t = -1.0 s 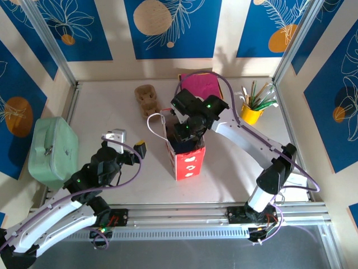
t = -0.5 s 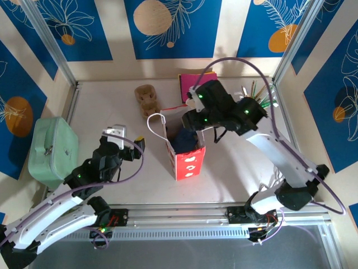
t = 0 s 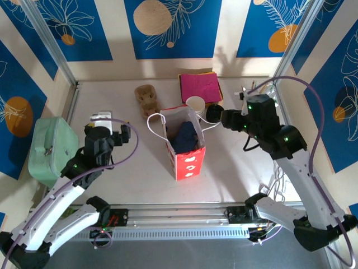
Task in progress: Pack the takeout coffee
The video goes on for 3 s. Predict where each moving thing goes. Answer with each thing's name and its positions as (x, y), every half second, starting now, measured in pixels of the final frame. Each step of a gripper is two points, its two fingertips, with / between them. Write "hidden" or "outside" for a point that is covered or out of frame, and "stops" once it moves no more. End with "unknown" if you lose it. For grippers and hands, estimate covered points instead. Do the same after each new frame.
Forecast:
robot's left gripper: (99, 123)/(123, 122) (94, 123)/(117, 120) (94, 133)/(116, 129) (91, 135)/(111, 131) (93, 133)/(112, 129) (100, 130)/(120, 129) (101, 129)/(121, 128)
robot's right gripper: (227, 114)/(242, 114) (244, 124)/(262, 129) (245, 129)/(264, 138) (236, 128)/(255, 133) (237, 125)/(256, 128) (228, 124)/(246, 124) (228, 125)/(246, 125)

